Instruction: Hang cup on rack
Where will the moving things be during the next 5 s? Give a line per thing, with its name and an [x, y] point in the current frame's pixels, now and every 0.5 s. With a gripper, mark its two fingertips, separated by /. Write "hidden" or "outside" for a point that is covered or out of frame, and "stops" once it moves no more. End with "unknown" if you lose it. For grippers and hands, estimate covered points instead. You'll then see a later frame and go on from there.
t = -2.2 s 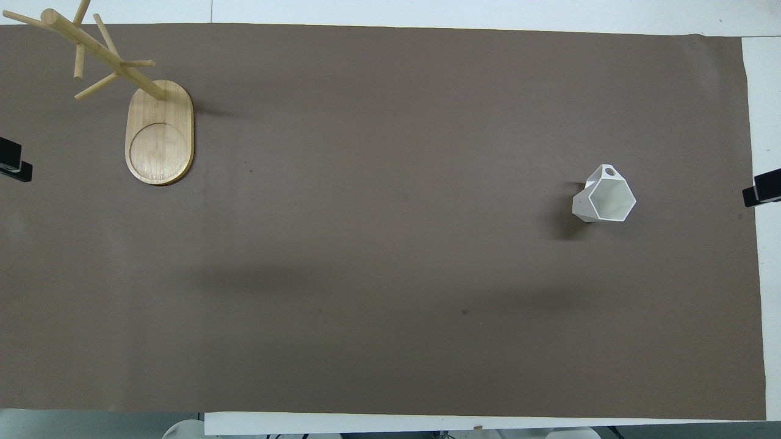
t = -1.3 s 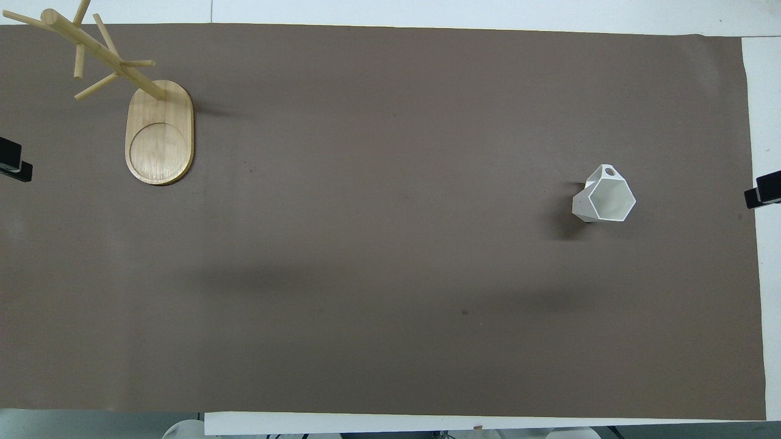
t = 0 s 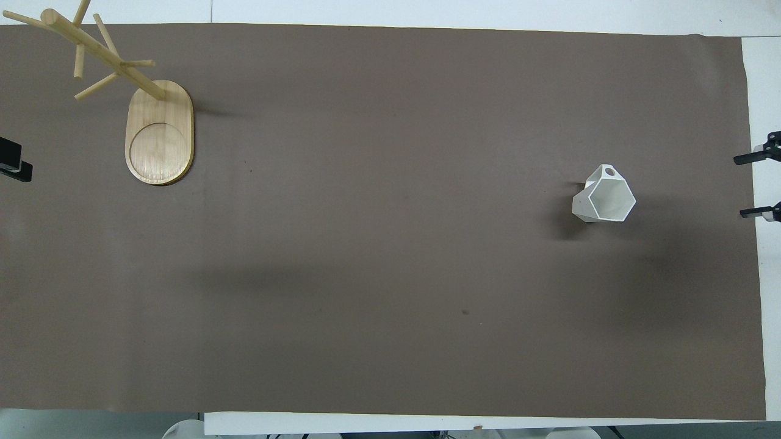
white faceted cup: [604, 195] [604, 195] [604, 195] [604, 195] [604, 196] [601, 200] [590, 202] [560, 185] [493, 153] [389, 144] [353, 148]
robot's left gripper: [21, 173]/outside [21, 173]/outside [21, 173]/outside [21, 173]/outside [22, 174]/outside [23, 174]/outside [23, 175]/outside [25, 171]/outside [151, 138]/[87, 162] [264, 130]/[214, 166] [306, 129]/[263, 168]
robot's right gripper: [733, 163]/[739, 212] [640, 181]/[649, 225] [622, 193]/[630, 236] [603, 184]/[609, 227] [596, 186]/[602, 229] [588, 191]/[595, 231] [576, 194]/[582, 229] [554, 177]/[561, 213] [471, 140]/[474, 178] [379, 139]/[379, 177] [348, 144]/[345, 183]

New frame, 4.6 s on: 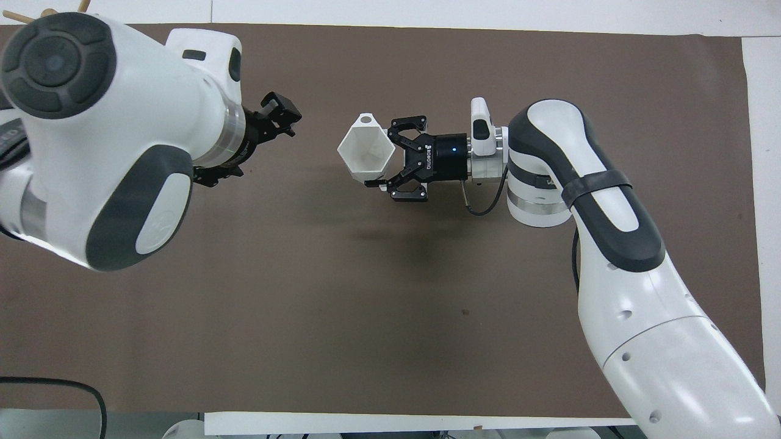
white faceted cup: [366, 148] [348, 149] [344, 148] [340, 147] [322, 126] [272, 79] [212, 46] [186, 74] [171, 83] [164, 86] [156, 87]
robot's left gripper: [285, 130]/[238, 167] [315, 134]/[271, 172] [335, 149]/[293, 182] [325, 166]/[319, 170] [310, 156]/[307, 157] [268, 90]/[266, 92] [202, 75]/[202, 77] [188, 105]/[186, 107] [159, 109]/[158, 111] [157, 113]/[156, 115] [146, 113]/[145, 115]
robot's right gripper: [363, 143]/[363, 182] [349, 142]/[346, 181] [345, 143]/[342, 182] [344, 141]/[340, 180] [350, 131]/[343, 175] [416, 105]/[413, 155] [538, 101]/[538, 153] [660, 123]/[640, 175] outside/[726, 205] outside/[741, 213] outside/[756, 227]

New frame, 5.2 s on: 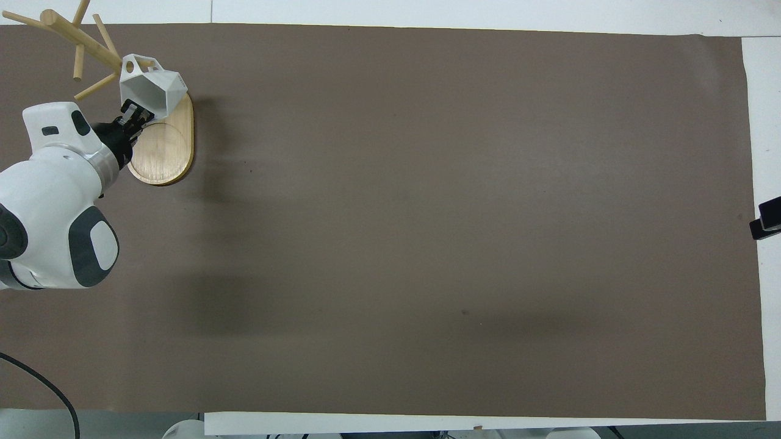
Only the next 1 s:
robot's left gripper: [144, 113]/[144, 115] [153, 112]/[136, 143] [97, 166]/[50, 199]

